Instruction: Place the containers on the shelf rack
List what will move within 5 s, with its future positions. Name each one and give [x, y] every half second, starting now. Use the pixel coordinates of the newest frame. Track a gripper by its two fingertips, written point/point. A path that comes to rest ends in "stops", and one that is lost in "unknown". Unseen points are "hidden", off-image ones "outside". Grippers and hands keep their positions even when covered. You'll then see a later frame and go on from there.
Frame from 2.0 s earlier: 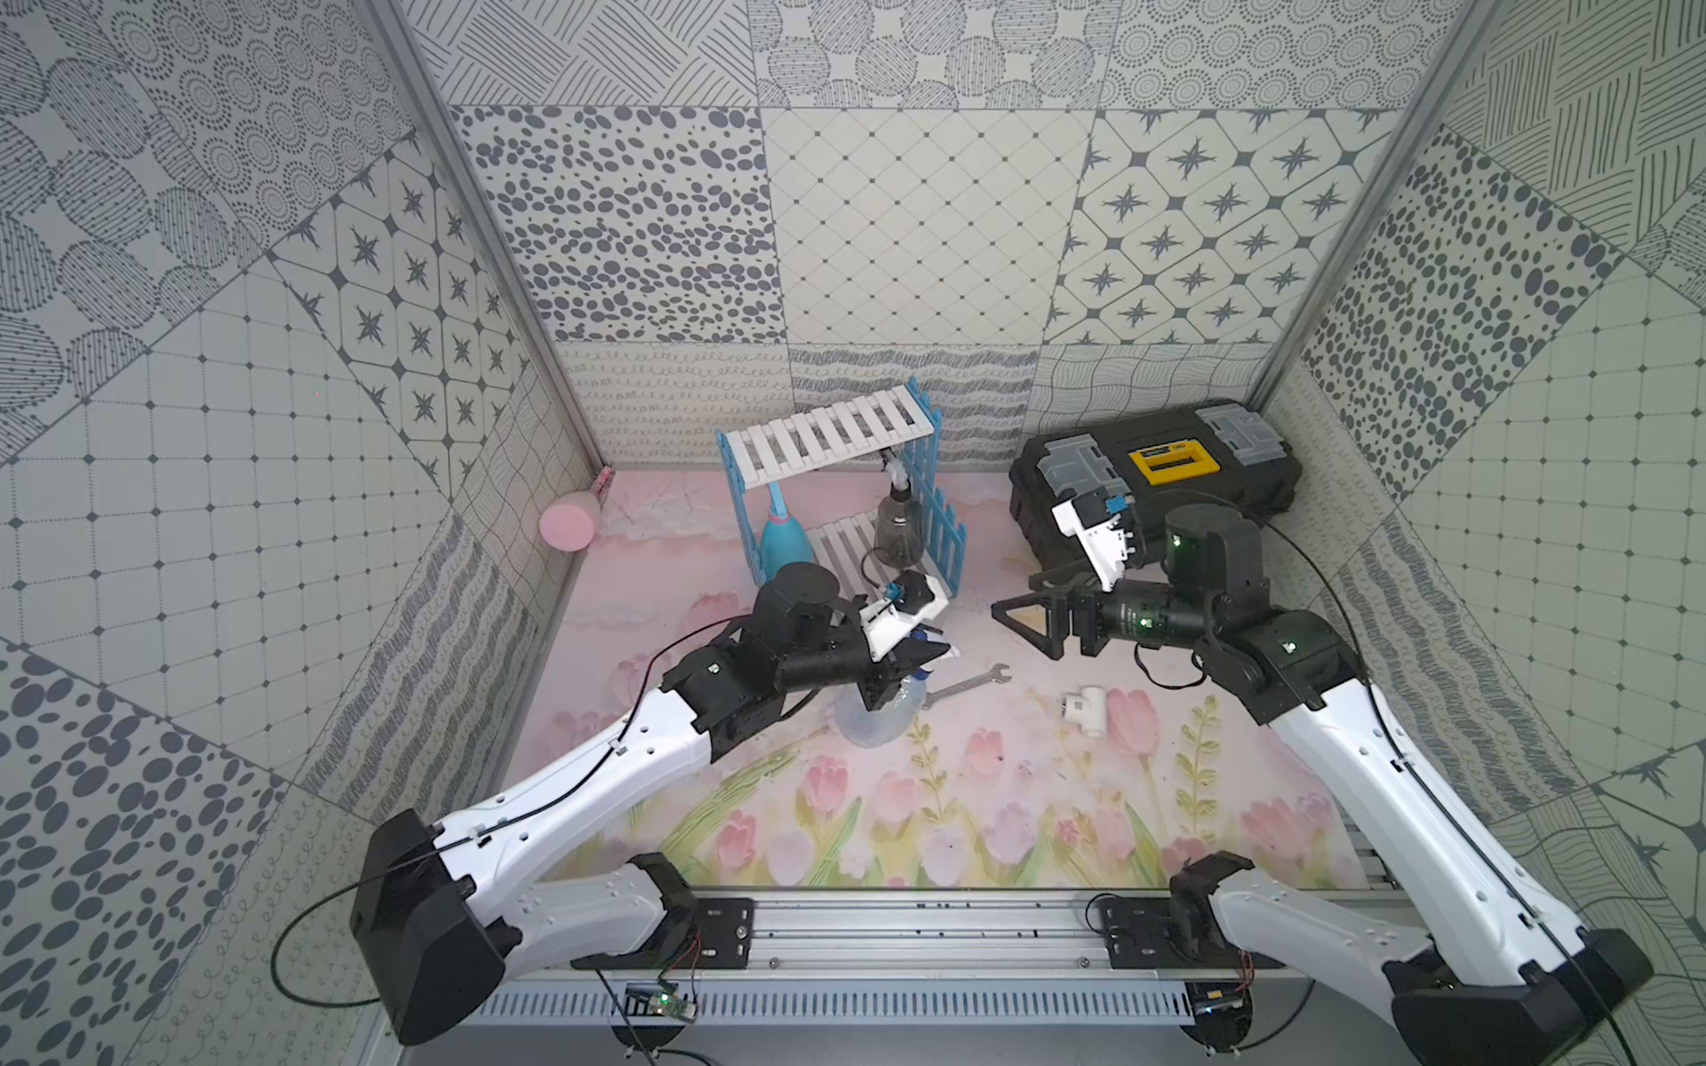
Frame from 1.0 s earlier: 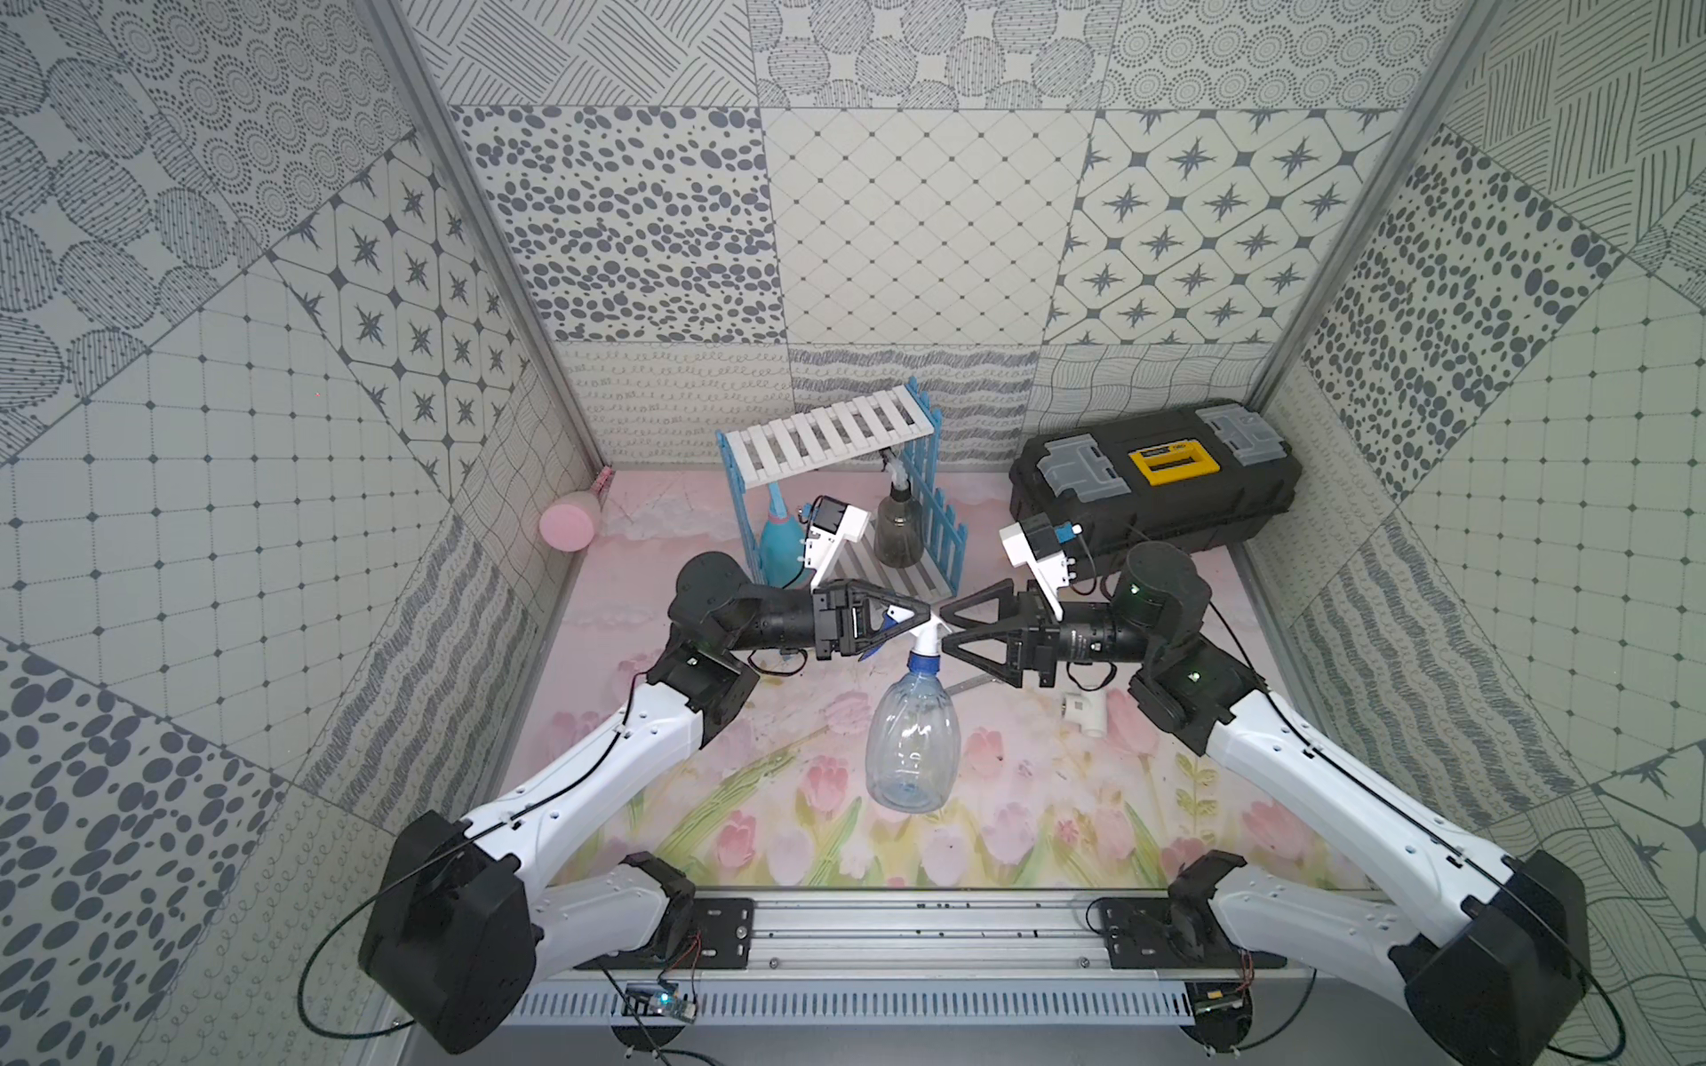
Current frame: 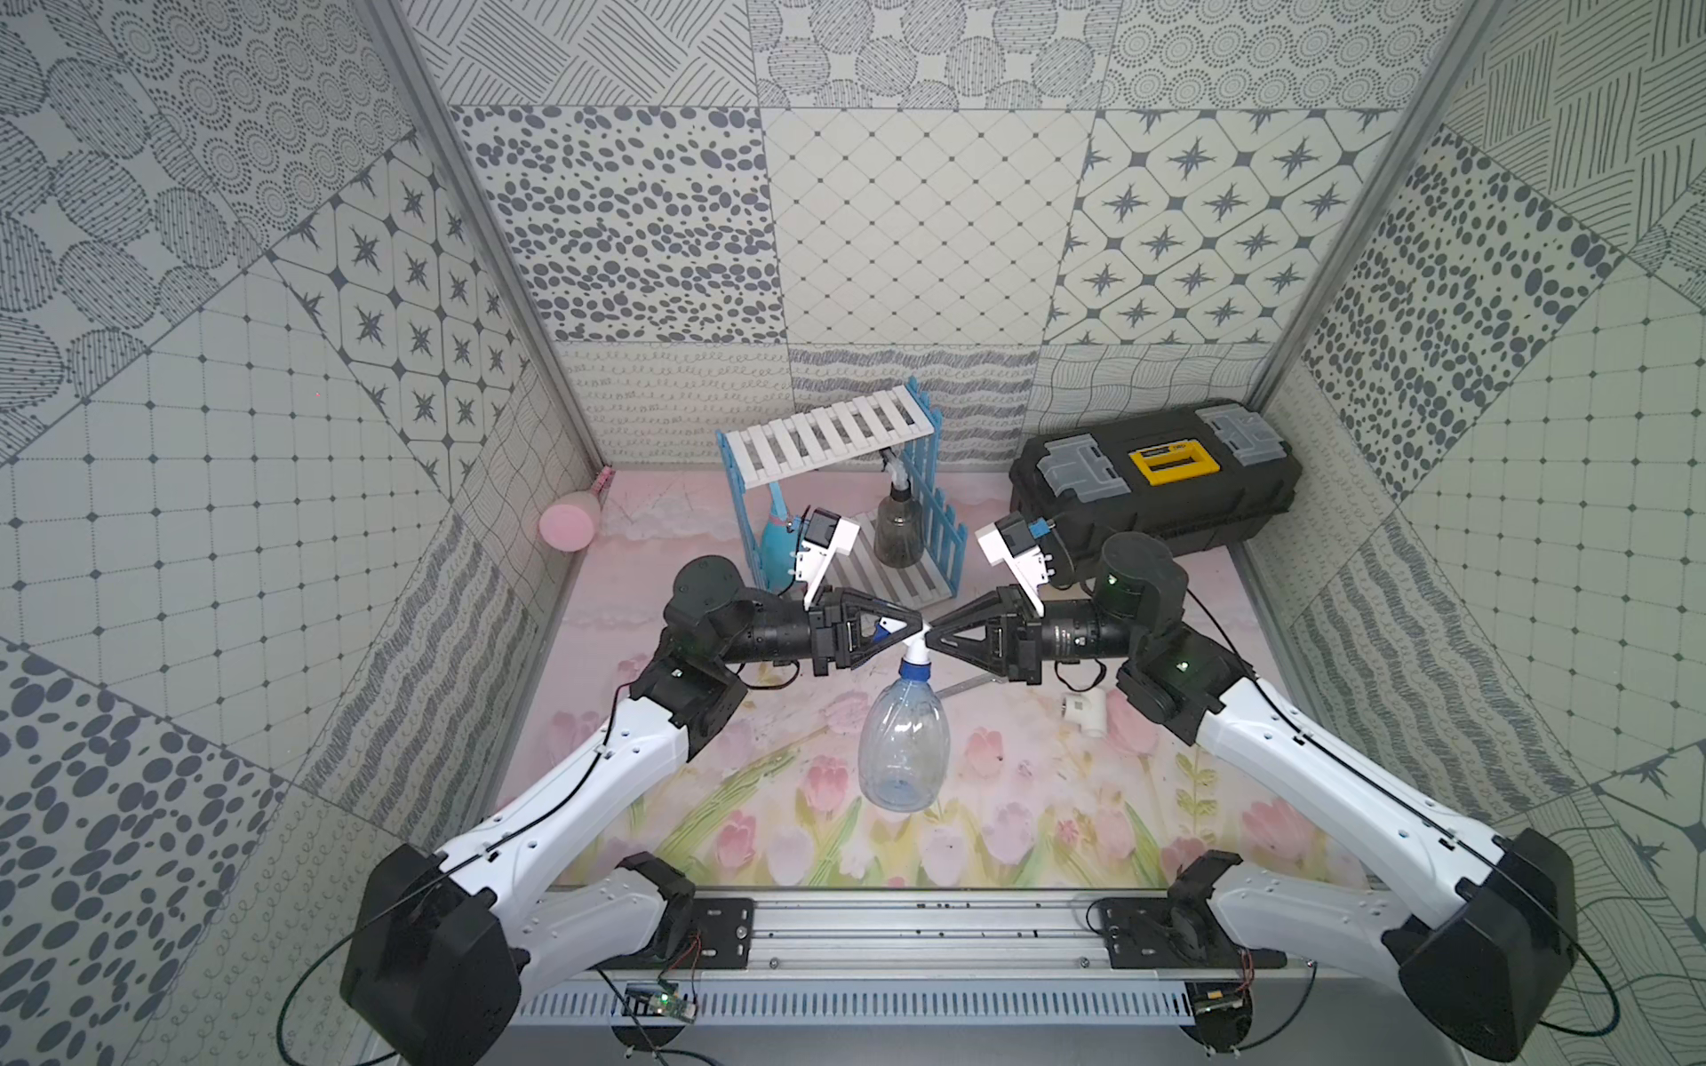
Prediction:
clear spray bottle with blue collar: [904, 730] [914, 677] [946, 493] [924, 433] [909, 396] [899, 383] stops
robot's left gripper: [921, 620]/[922, 624] [880, 605]/[899, 639] [797, 612]/[842, 649] [770, 644]/[824, 678] [763, 651]/[819, 683] [763, 651]/[819, 684] [763, 652]/[819, 684] [763, 652]/[819, 684] [763, 651]/[819, 684] [712, 591]/[784, 624] [677, 529]/[749, 535]
robot's right gripper: [925, 640]/[925, 633] [944, 612]/[948, 604] [976, 444]/[987, 437] [935, 374]/[947, 370] [916, 333]/[928, 329] [900, 329]/[911, 325] [899, 322]/[911, 318] [881, 336]/[926, 319] [869, 354]/[933, 328] [968, 370]/[1045, 340] [1067, 501]/[1140, 489]

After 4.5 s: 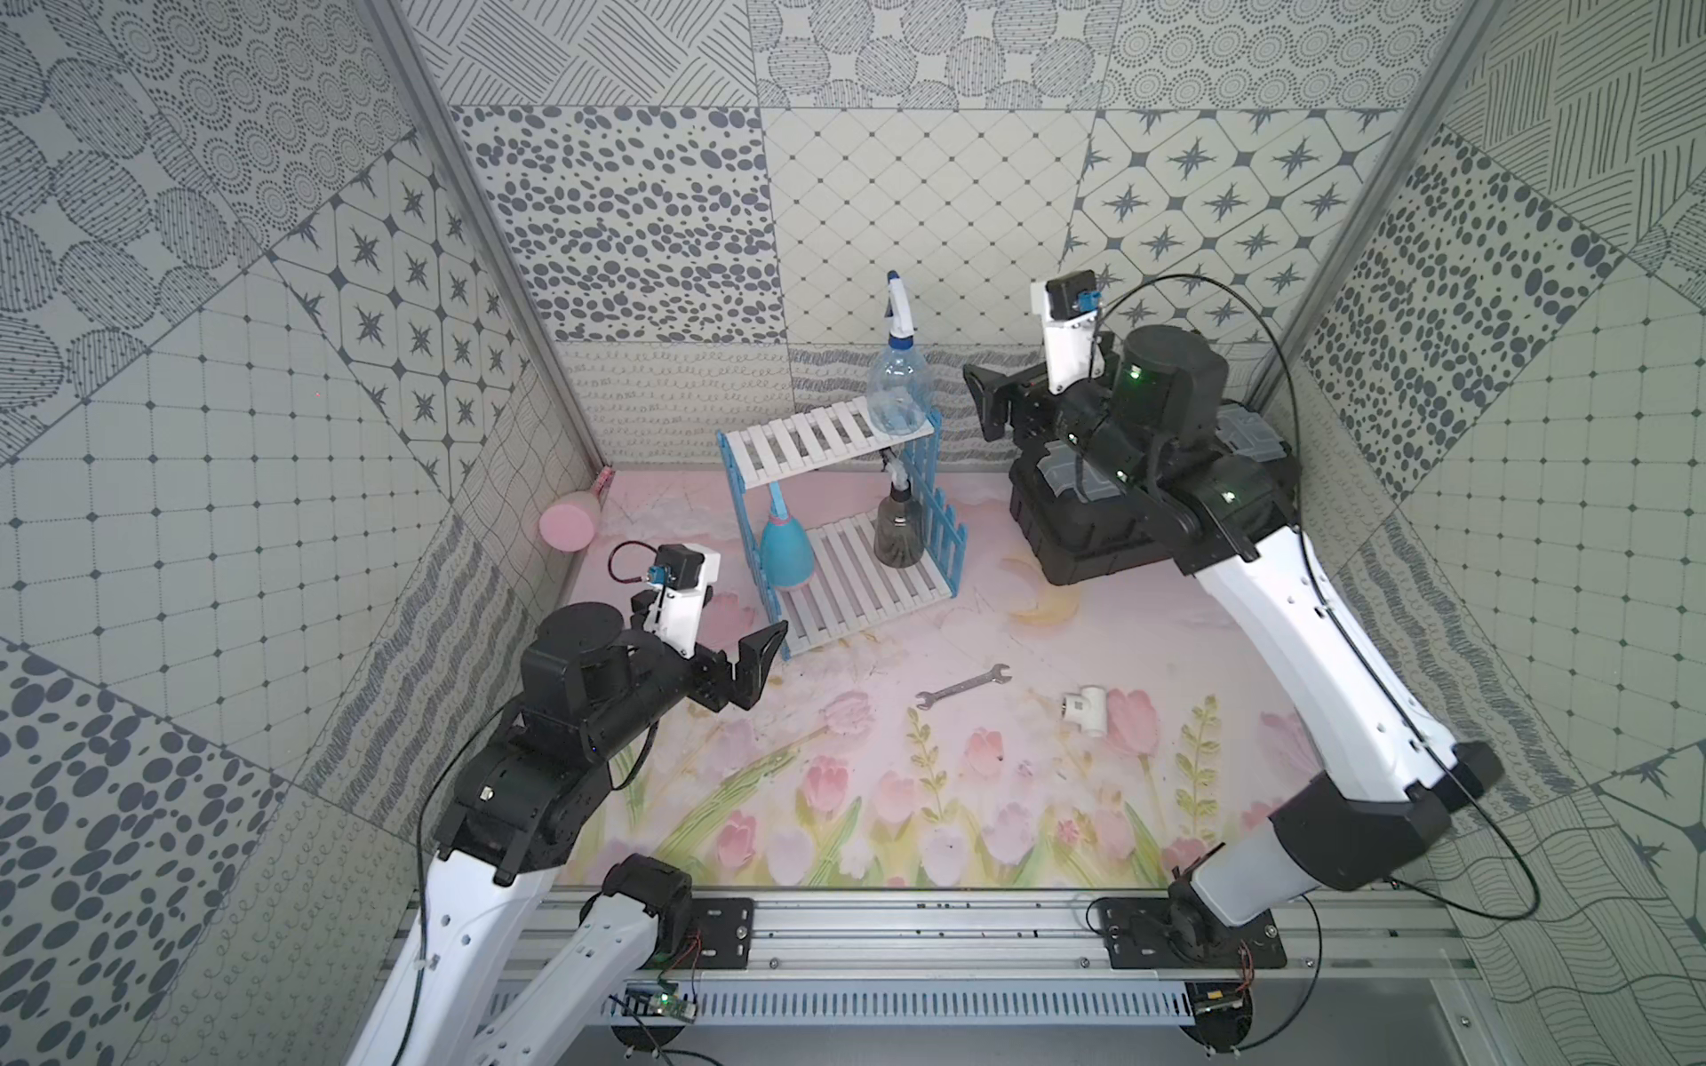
robot's left gripper: [712, 591]/[784, 624] [677, 529]/[749, 535] [676, 515]/[740, 498] [636, 546]/[698, 514] [655, 563]/[685, 509] [658, 549]/[671, 495] [622, 530]/[632, 475] [601, 566]/[604, 511] [584, 553]/[578, 501] [590, 535]/[584, 497] [598, 542]/[596, 519]
robot's right gripper: [968, 370]/[1045, 340] [1067, 501]/[1140, 489] [1086, 515]/[1156, 508] [1085, 516]/[1153, 508] [1079, 519]/[1146, 512] [1074, 523]/[1139, 516] [1070, 527]/[1134, 521] [1065, 531]/[1128, 524] [1055, 538]/[1115, 530] stops

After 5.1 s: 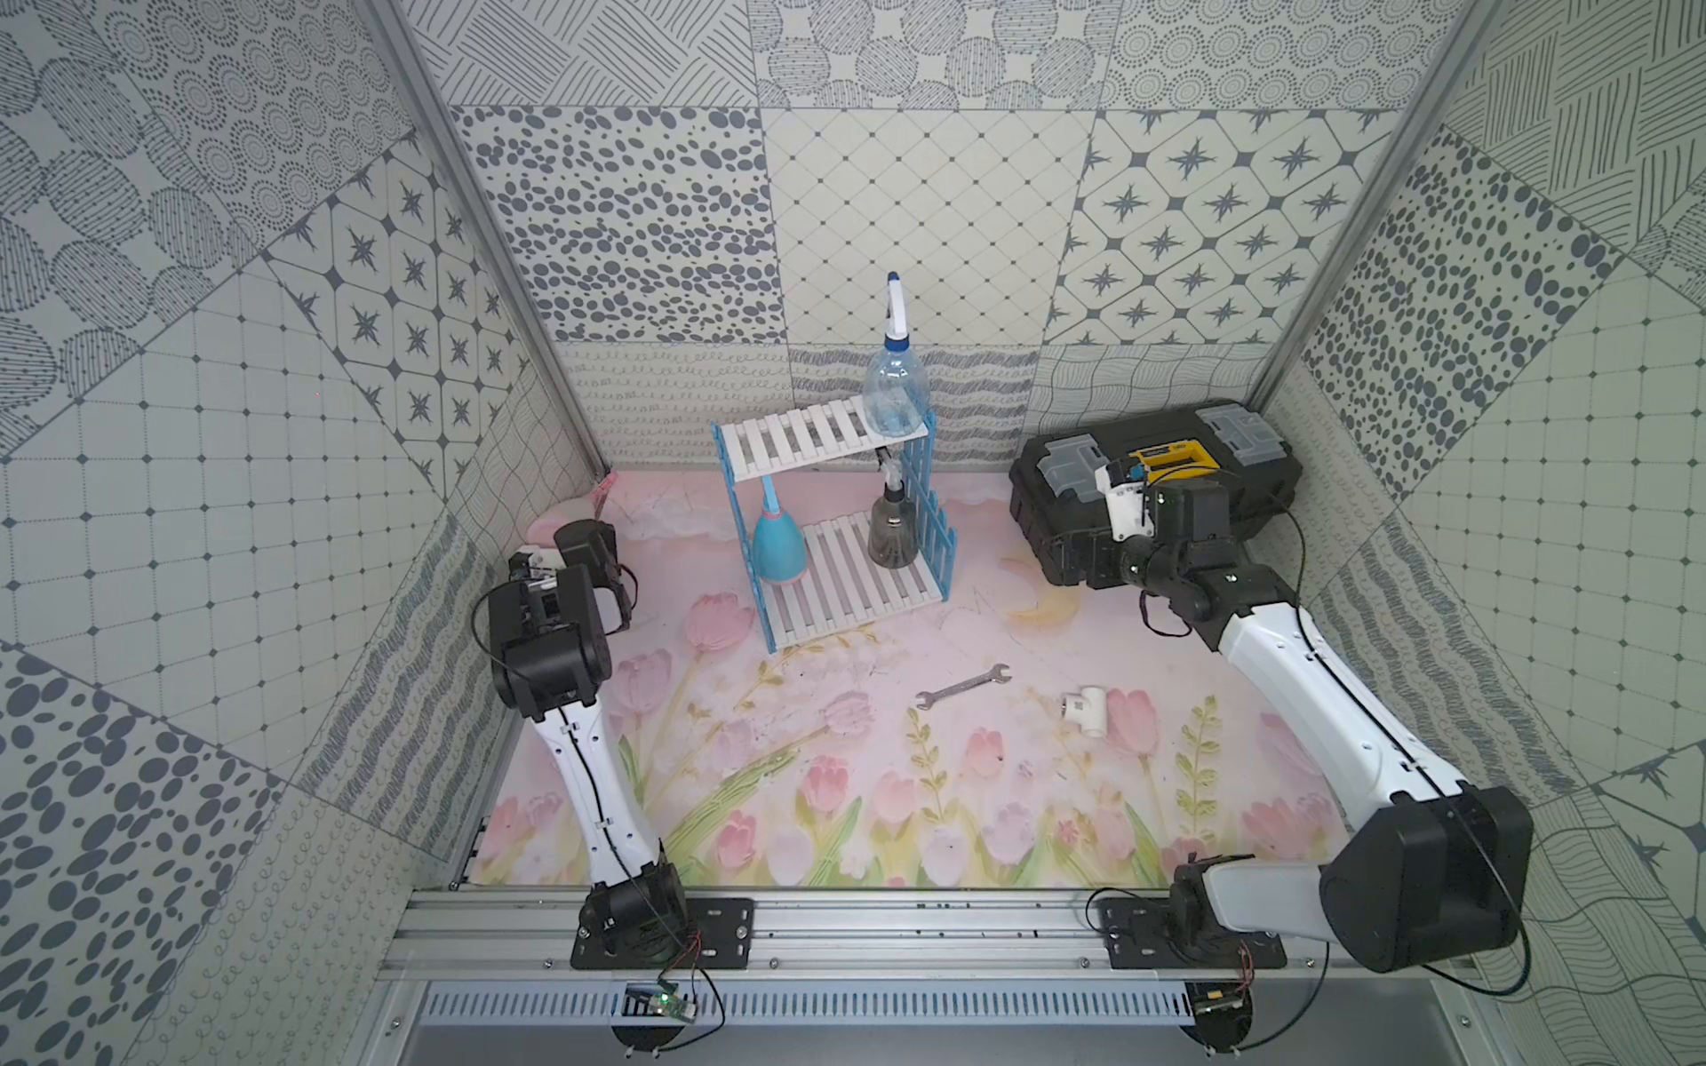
white spray bottle with pink nozzle: [565, 520] [563, 541] [562, 554] [562, 554] [562, 554] [562, 554] [562, 554] [562, 554] [562, 554] hidden hidden
pink round base cap: [549, 538] [547, 563] [546, 578] [546, 578] hidden hidden hidden hidden hidden hidden hidden
robot's left gripper: [595, 544]/[593, 521] [581, 580]/[580, 557] [607, 617]/[610, 592] [590, 594]/[618, 548] [561, 610]/[586, 549] [565, 628]/[564, 570] [574, 618]/[569, 564] [524, 588]/[543, 532] [511, 545]/[577, 520] [547, 542]/[605, 564] [541, 542]/[583, 582]

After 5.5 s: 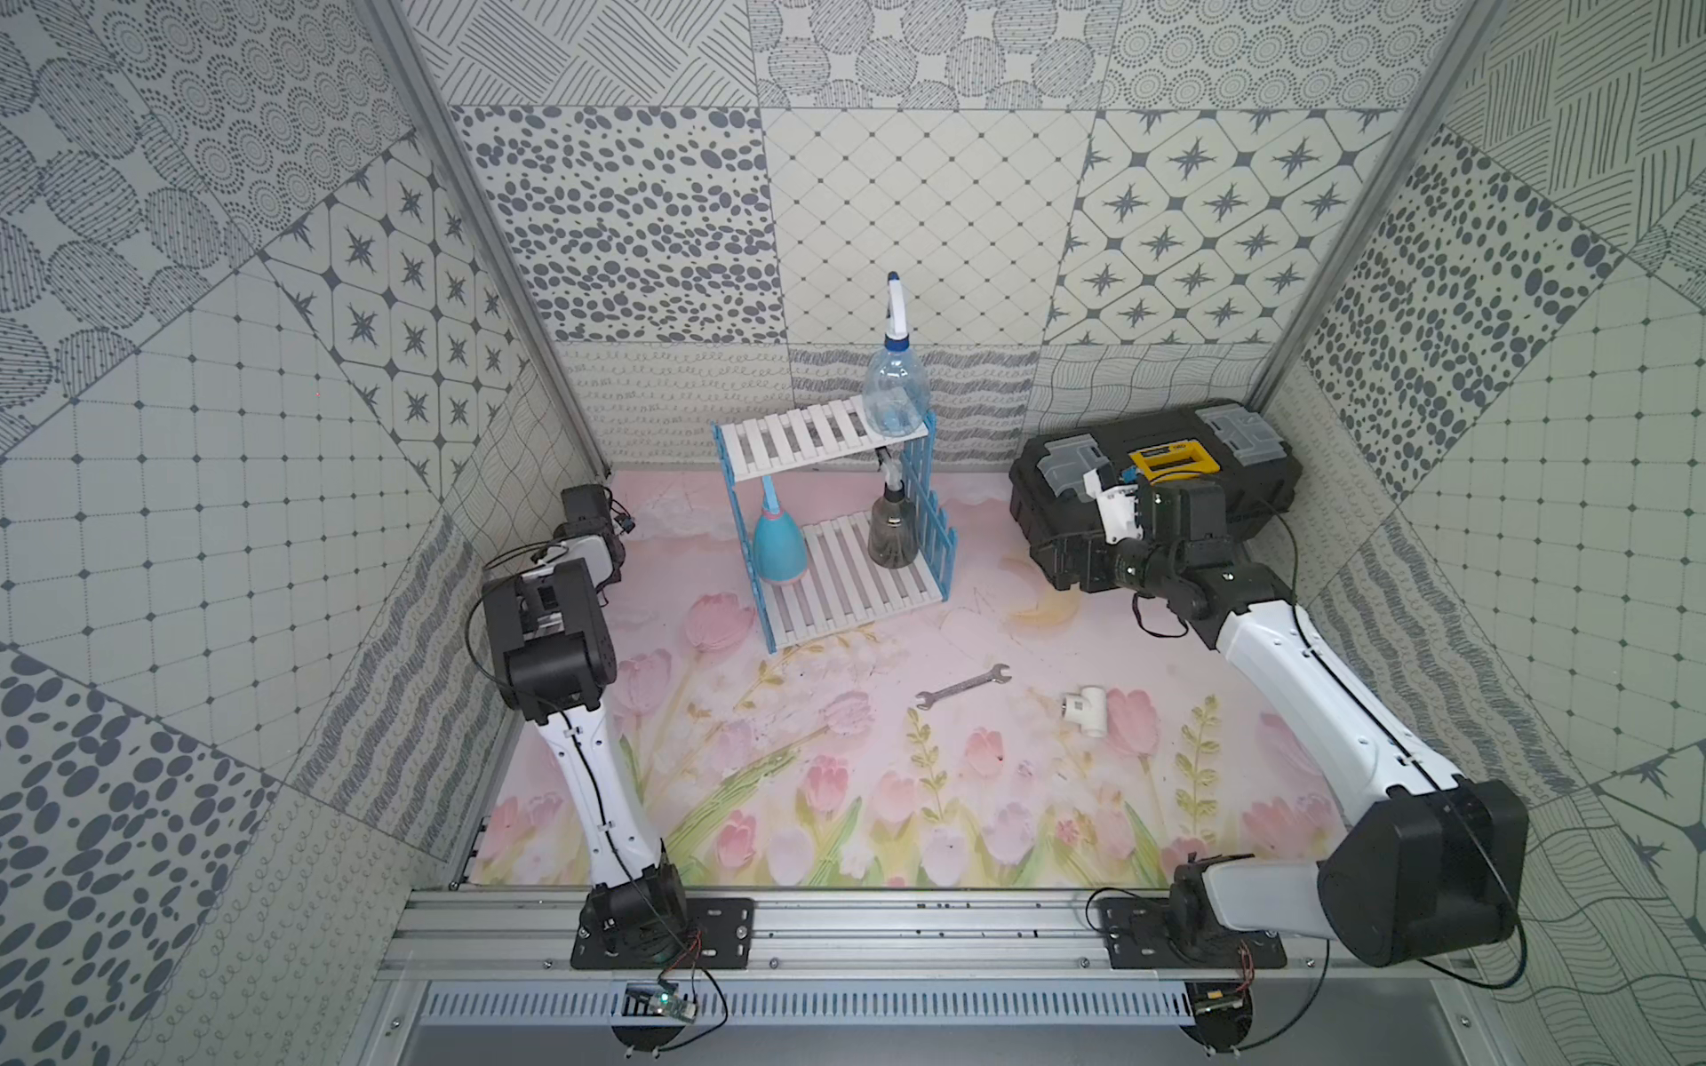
white spray bottle with pink nozzle: hidden hidden hidden hidden hidden [554, 533] [674, 505] [810, 543] [850, 573] [853, 587] [862, 584]
pink round base cap: hidden hidden hidden hidden hidden hidden [728, 584] [813, 637] [840, 675] [830, 735] [818, 802]
robot's left gripper: [549, 563]/[573, 588] [551, 566]/[565, 578] [536, 574]/[578, 604] [514, 617]/[567, 647] [516, 641]/[549, 656] [542, 602]/[586, 603] [658, 532]/[698, 529] [831, 585]/[844, 591] [857, 611]/[867, 623] [855, 618]/[867, 636] [831, 632]/[863, 658]
robot's right gripper: [1033, 551]/[1086, 544] [1035, 551]/[1089, 543] [1042, 547]/[1097, 538] [1044, 547]/[1101, 538] [1048, 547]/[1106, 538] [1046, 542]/[1102, 531] [951, 497]/[968, 477] [832, 483]/[851, 462] [819, 477]/[846, 466] [825, 493]/[837, 489] [836, 519]/[848, 511]

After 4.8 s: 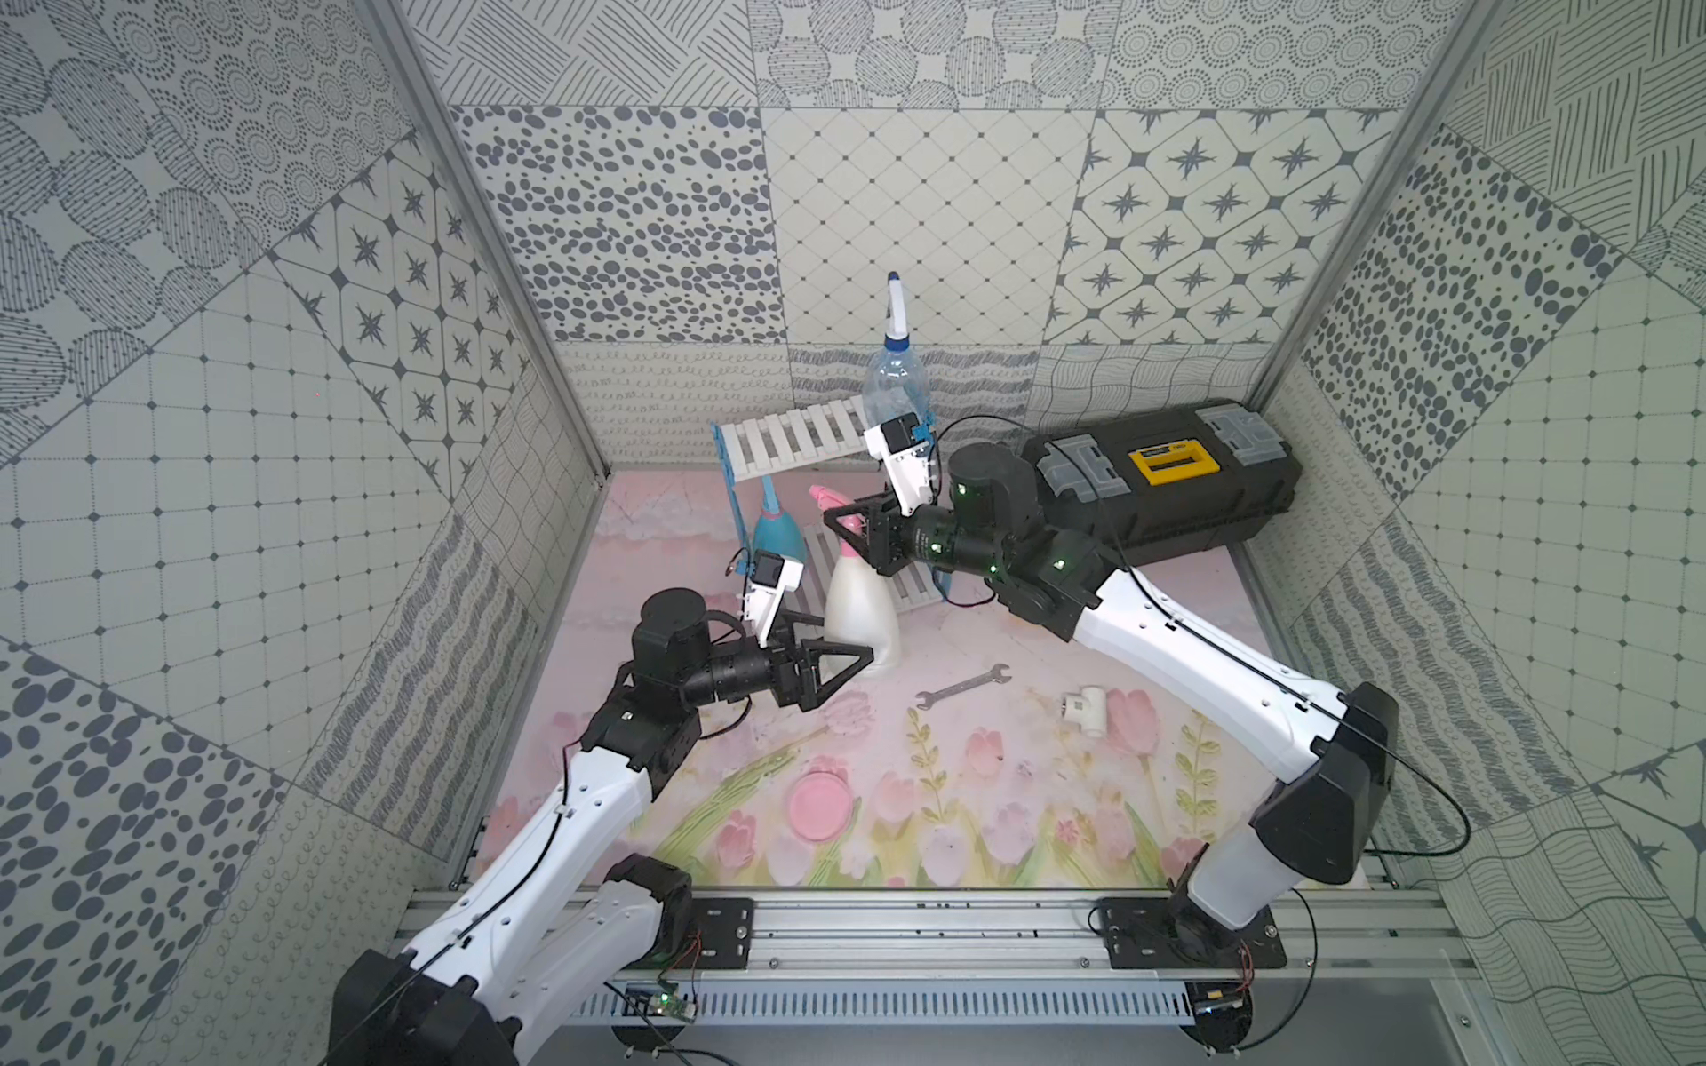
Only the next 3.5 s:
white spray bottle with pink nozzle: [858, 597] [867, 563] [859, 554] [848, 556] stops
robot's left gripper: [845, 628]/[871, 654] [798, 628]/[842, 656] [775, 634]/[826, 657] [772, 640]/[824, 660] [772, 642]/[824, 663] [731, 630]/[793, 642] [686, 657]/[752, 654] [703, 637]/[764, 638]
robot's right gripper: [829, 514]/[841, 508] [851, 501]/[865, 492] [839, 516]/[853, 508] [824, 514]/[838, 506] [807, 525]/[857, 500] [884, 529]/[947, 497] [1123, 563]/[1185, 577] [1092, 624]/[1149, 627]

